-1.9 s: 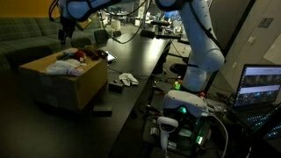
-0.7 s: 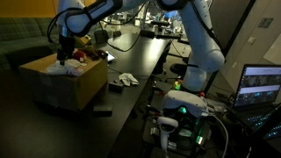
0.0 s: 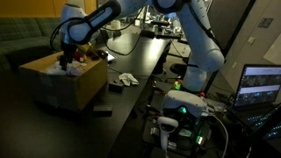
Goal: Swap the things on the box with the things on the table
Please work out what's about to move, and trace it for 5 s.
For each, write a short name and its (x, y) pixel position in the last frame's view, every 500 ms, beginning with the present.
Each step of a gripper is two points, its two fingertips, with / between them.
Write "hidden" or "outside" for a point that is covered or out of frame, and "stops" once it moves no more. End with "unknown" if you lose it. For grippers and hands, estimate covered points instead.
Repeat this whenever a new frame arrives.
white plush toy: (65, 68) (65, 68) (67, 68) (68, 67) (69, 61) (88, 60) (103, 73) (108, 84) (109, 89) (109, 94) (110, 96)
gripper: (70, 63)/(64, 70) (70, 64)/(65, 71) (69, 67)/(67, 71) (67, 70)/(67, 71) (67, 63)/(67, 64) (87, 60)/(87, 61) (104, 76)/(104, 76) (107, 88)/(107, 88) (110, 90)/(110, 91) (110, 93)/(109, 95) (111, 87)/(108, 94)

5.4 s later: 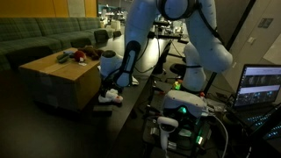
black whiteboard eraser: (103, 111) (103, 111) (103, 111) (103, 111) (103, 111) (103, 111) (103, 111) (103, 109) (101, 101) (98, 84) (96, 68)
gripper: (108, 88)/(104, 97) (106, 94)/(102, 104) (107, 101)/(104, 109) (107, 103)/(104, 111) (106, 104)/(103, 112) (106, 107)/(104, 115) (105, 108)/(103, 114) (105, 108)/(103, 113) (104, 101)/(103, 106) (104, 86)/(104, 89) (101, 66)/(101, 69)

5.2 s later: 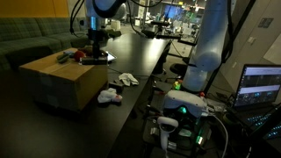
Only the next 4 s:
black whiteboard eraser: (94, 61) (81, 63) (72, 66) (69, 69) stops
gripper: (97, 61)/(97, 64) (84, 60)/(84, 64) (74, 65)/(73, 70) (72, 66)/(71, 71) (72, 63)/(69, 70) (72, 59)/(69, 67) (86, 48)/(84, 54) (109, 43)/(107, 47) (128, 45)/(127, 48)

